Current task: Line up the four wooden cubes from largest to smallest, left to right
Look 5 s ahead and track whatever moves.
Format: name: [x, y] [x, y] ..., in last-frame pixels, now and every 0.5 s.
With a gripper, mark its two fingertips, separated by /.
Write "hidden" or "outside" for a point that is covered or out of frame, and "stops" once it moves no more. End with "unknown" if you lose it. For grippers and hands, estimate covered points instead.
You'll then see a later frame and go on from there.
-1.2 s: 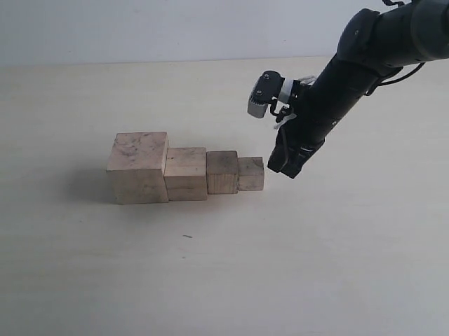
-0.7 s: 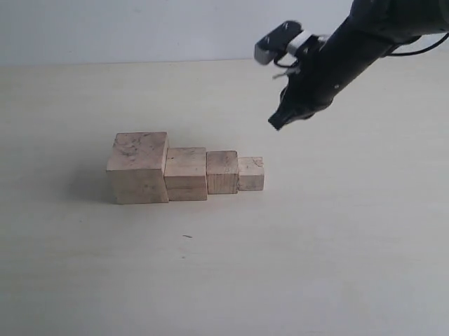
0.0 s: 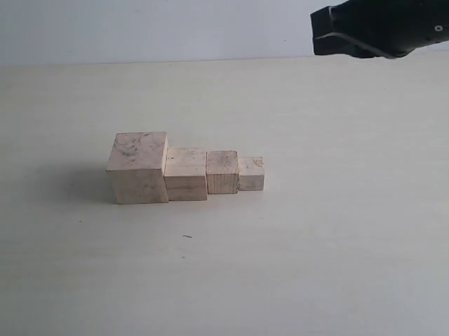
robot's right gripper: [315, 45]/[316, 45] [325, 25]/[325, 25] outside outside outside outside outside outside stops

